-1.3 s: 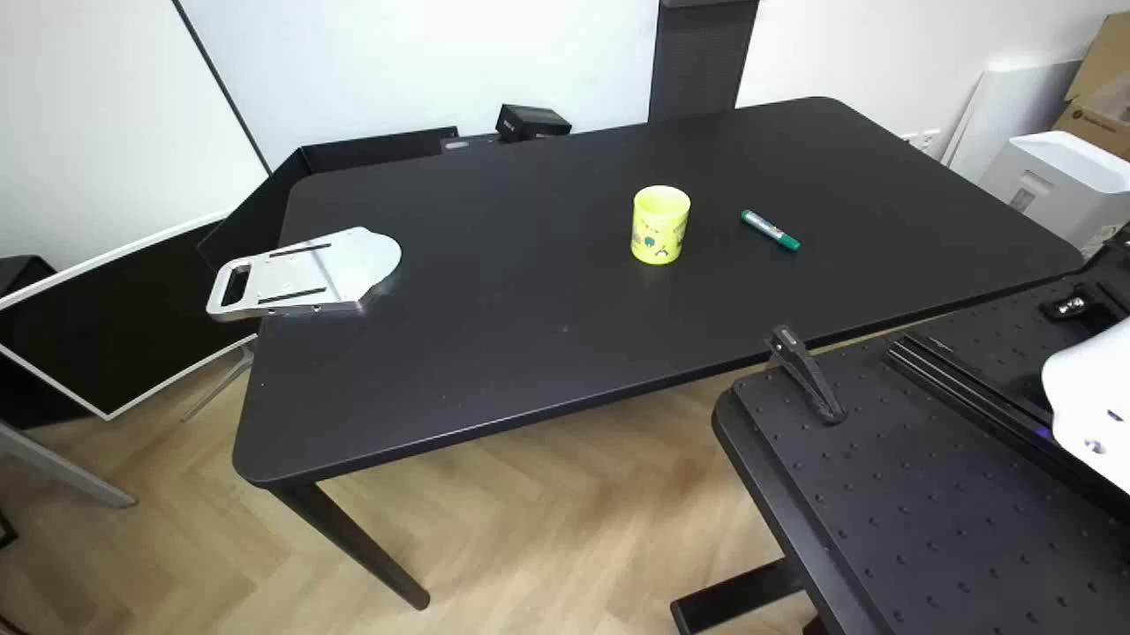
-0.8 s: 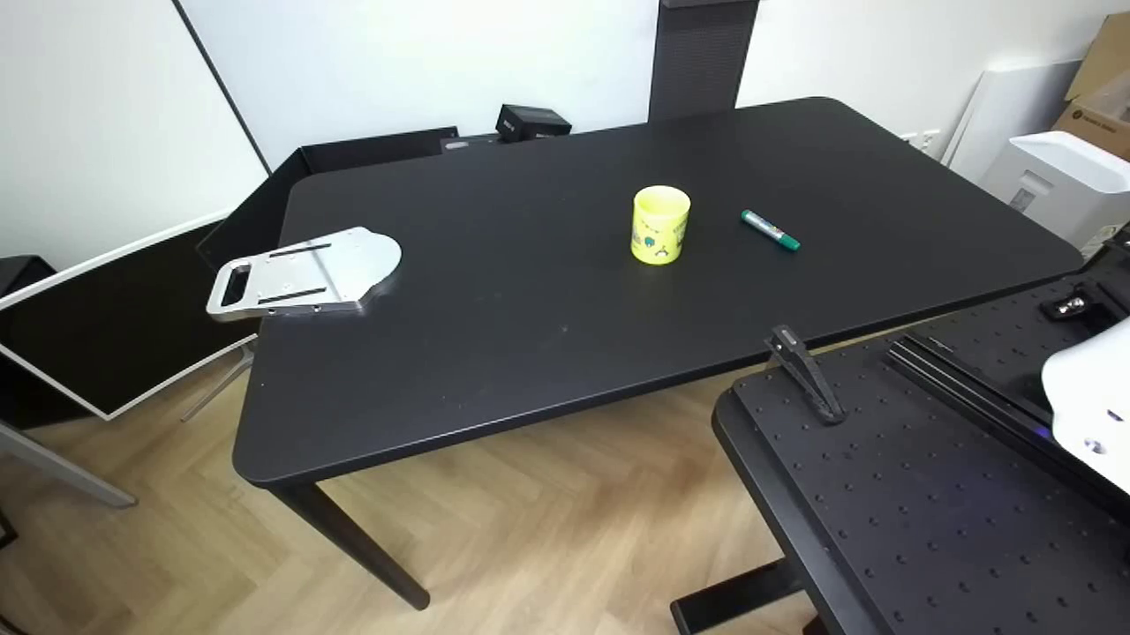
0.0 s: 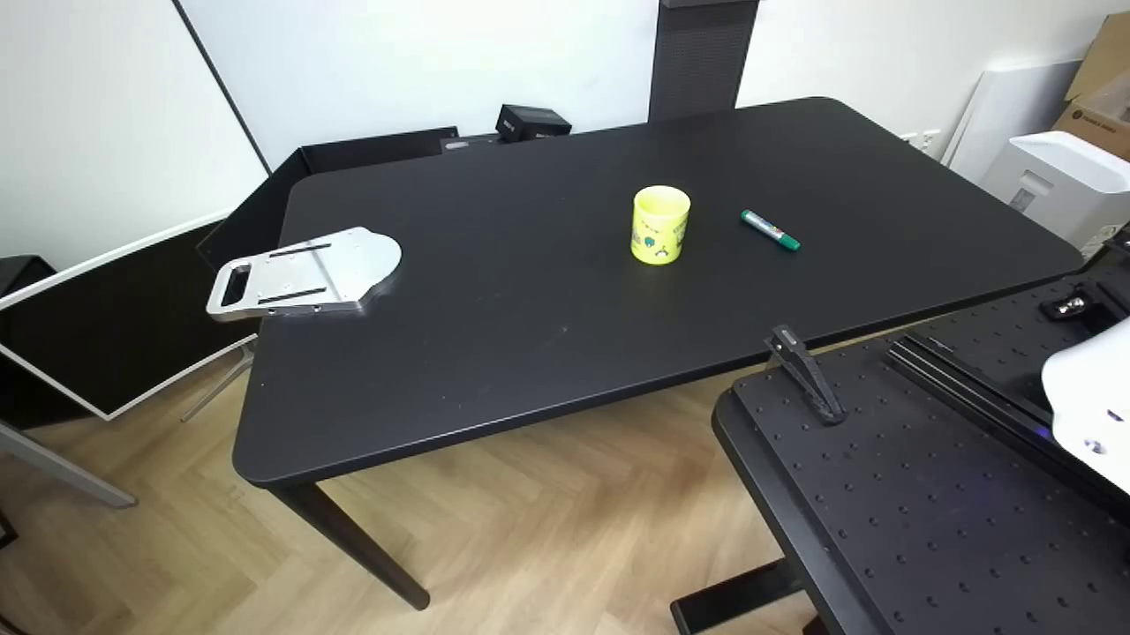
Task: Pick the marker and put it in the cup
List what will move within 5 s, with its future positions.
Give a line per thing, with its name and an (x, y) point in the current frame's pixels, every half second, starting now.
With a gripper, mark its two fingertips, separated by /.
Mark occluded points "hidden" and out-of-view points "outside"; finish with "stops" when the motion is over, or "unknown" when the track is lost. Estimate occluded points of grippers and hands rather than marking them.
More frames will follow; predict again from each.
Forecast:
gripper: outside outside (873, 6)/(828, 7) (847, 97)/(806, 108) (846, 99)/(805, 110) (848, 133)/(809, 147) (830, 159)/(796, 178) (819, 190)/(788, 211) (806, 209)/(775, 228) (802, 229)/(772, 247) (782, 242)/(768, 251)

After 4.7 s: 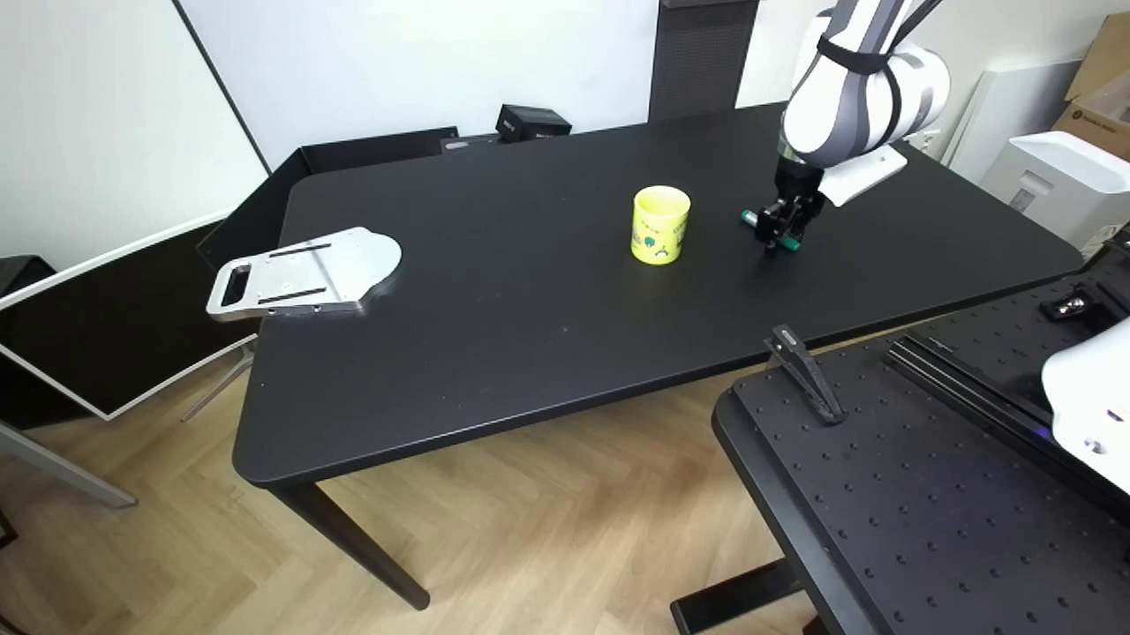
green marker: (770, 229) (769, 228) (784, 178) (752, 158) (719, 138) (669, 142) (631, 151) (638, 167) (654, 192) (662, 229) (660, 229)
gripper: (791, 240)/(769, 253) (785, 240)/(776, 245) (799, 188)/(789, 191) (792, 137)/(780, 137) (735, 143)/(722, 141) (669, 139)/(656, 134) (625, 147)/(615, 141) (636, 162)/(628, 157) (658, 178)/(639, 167) (677, 117)/(635, 90) (722, 78)/(667, 53)

